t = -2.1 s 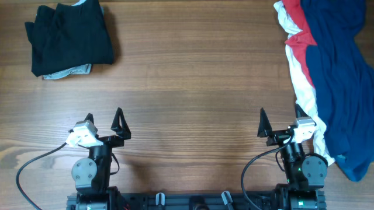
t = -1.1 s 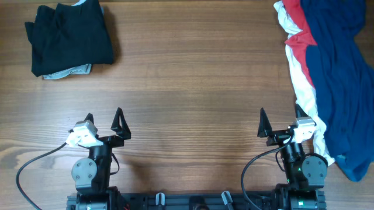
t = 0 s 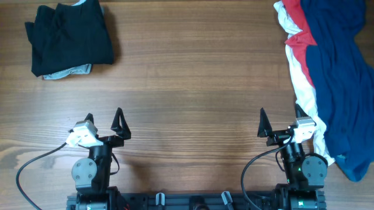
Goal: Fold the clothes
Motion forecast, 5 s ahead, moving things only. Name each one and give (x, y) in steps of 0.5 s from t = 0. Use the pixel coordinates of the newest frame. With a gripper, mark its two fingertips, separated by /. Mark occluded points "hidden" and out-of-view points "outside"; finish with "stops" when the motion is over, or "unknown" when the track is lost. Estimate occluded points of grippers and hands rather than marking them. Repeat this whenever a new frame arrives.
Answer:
blue polo shirt: (342, 83) (342, 83) (342, 83) (342, 83) (342, 82) (342, 82) (342, 78) (318, 74) (291, 72) (286, 72) (286, 72)
red garment: (300, 38) (300, 38) (300, 38) (300, 38) (300, 38) (300, 38) (300, 38) (316, 76) (293, 83) stops
white garment: (304, 85) (304, 85) (304, 85) (305, 85) (306, 86) (306, 86) (307, 88) (307, 88) (288, 92) stops
robot's left gripper: (92, 114)/(119, 109) (93, 114)/(119, 109) (87, 99)/(113, 88) (86, 85)/(113, 73) (85, 83)/(112, 71) (85, 82)/(111, 70) (85, 81)/(111, 70) (85, 79)/(110, 68) (83, 76)/(110, 65) (135, 62)/(159, 59) (199, 59)/(217, 59)
robot's right gripper: (263, 109)/(295, 105) (264, 109)/(295, 105) (276, 93)/(307, 94) (287, 60)/(315, 63) (313, 91)/(328, 96) (319, 93)/(323, 94) (321, 90)/(321, 90) (229, 64)/(229, 64) (184, 62)/(194, 54) (263, 61)/(290, 65) (280, 71)/(308, 78)

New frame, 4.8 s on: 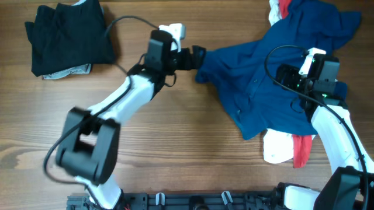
blue polo shirt: (286, 72) (286, 72) (286, 72) (245, 55) (229, 50) (211, 49) (197, 58) (199, 60) stops
red garment: (293, 85) (293, 85) (293, 85) (266, 93) (270, 91) (280, 80) (293, 67) (295, 66) (305, 62) (315, 57) (324, 54)
white garment: (288, 92) (288, 92) (288, 92) (260, 98) (264, 93) (278, 88) (304, 89) (304, 91) (315, 85) (326, 79) (336, 81)
robot's left gripper: (185, 50)/(207, 51) (209, 62)/(217, 62) (206, 62)/(206, 62) (159, 3)/(159, 3) outside (113, 4)/(113, 4) (96, 12)/(96, 12) (113, 22)/(113, 22) stops
robot's right gripper: (279, 70)/(306, 77) (280, 71)/(308, 79) (280, 72)/(307, 80) (271, 97)/(282, 100) (233, 118)/(242, 116) (272, 101)/(286, 105) (301, 99)/(316, 108) (265, 62)/(274, 60) (276, 66)/(278, 66) (345, 86)/(351, 90) (317, 48)/(319, 49)

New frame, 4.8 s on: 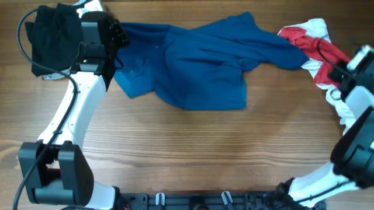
red garment: (321, 54) (329, 54) (334, 55) (340, 54) (348, 52) (350, 51) (352, 50) stops
white garment: (332, 76) (341, 88) (345, 91) (348, 94) (352, 99) (353, 101) stops
robot's left gripper: (113, 25)/(113, 25) (114, 25)/(114, 25) (116, 27)/(116, 27) (117, 27)/(117, 27) (117, 27)/(117, 27) (121, 27)/(121, 27) (113, 5)/(113, 5) (120, 25)/(146, 19) (183, 83)/(205, 75) (194, 105)/(214, 88) (188, 112)/(210, 98)
robot's right gripper: (335, 63)/(348, 69) (303, 61)/(305, 62) (339, 55)/(341, 56) (321, 40)/(322, 40) (305, 42)/(305, 42) (347, 44)/(355, 49) (297, 52)/(310, 53) (284, 61)/(299, 60) (285, 58)/(300, 58) (284, 62)/(299, 63) (284, 61)/(300, 63)

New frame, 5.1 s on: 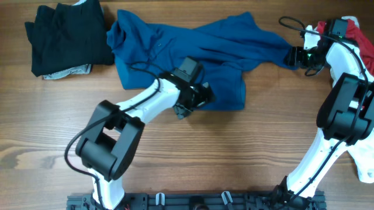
blue polo shirt: (193, 58) (193, 58) (195, 63) (194, 67) (189, 68) stops
robot's left gripper: (191, 113)/(214, 101) (194, 108)/(206, 99) (169, 108)/(169, 108) (122, 99)/(122, 99) stops
robot's right gripper: (285, 61)/(300, 62) (285, 60)/(300, 63) (288, 64)/(296, 65) (285, 71)/(295, 74) (279, 89)/(279, 89) (285, 59)/(291, 61) (281, 84)/(289, 86) (275, 79)/(282, 83) (283, 93)/(283, 93) (275, 78)/(284, 86) (278, 82)/(278, 82)

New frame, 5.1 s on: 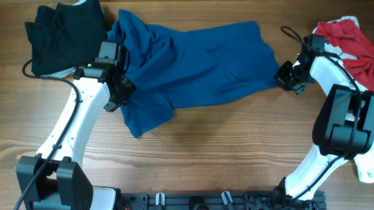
blue polo shirt: (189, 70) (200, 66) (225, 64) (216, 35) (221, 40) (221, 52) (220, 68) (220, 77) (220, 84) (212, 25) (213, 42)
robot's left gripper: (121, 99)/(121, 99) (134, 83)/(134, 83) (78, 4)/(78, 4) outside (133, 21)/(133, 21) (134, 66)/(134, 66) (137, 125)/(138, 125) (122, 58)/(122, 58) (86, 17)/(86, 16) outside (139, 50)/(139, 50)
robot's right gripper: (278, 84)/(278, 84) (327, 54)/(328, 54) outside outside (356, 25)/(357, 25) (336, 63)/(337, 63) (320, 101)/(320, 102) (356, 52)/(356, 52) outside outside (344, 40)/(344, 40)

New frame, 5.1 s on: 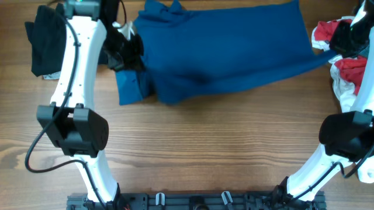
blue polo shirt: (213, 51) (211, 62) (210, 74) (206, 76) (205, 71) (205, 69) stops
robot's left gripper: (145, 69)/(145, 69) (137, 105)/(137, 105) (119, 129)/(119, 128) (115, 117)/(115, 116) (121, 96)/(121, 96) (119, 85)/(123, 82) (138, 91)/(143, 87) (158, 102)/(174, 102) (164, 106)/(176, 110) (174, 94)/(174, 94) (168, 64)/(183, 68)
robot's right gripper: (339, 52)/(339, 52) (316, 98)/(317, 98) (322, 120)/(322, 121) (322, 117)/(322, 117) (312, 85)/(313, 85) (302, 83)/(304, 84) (299, 73)/(307, 77) (294, 86)/(303, 91) stops

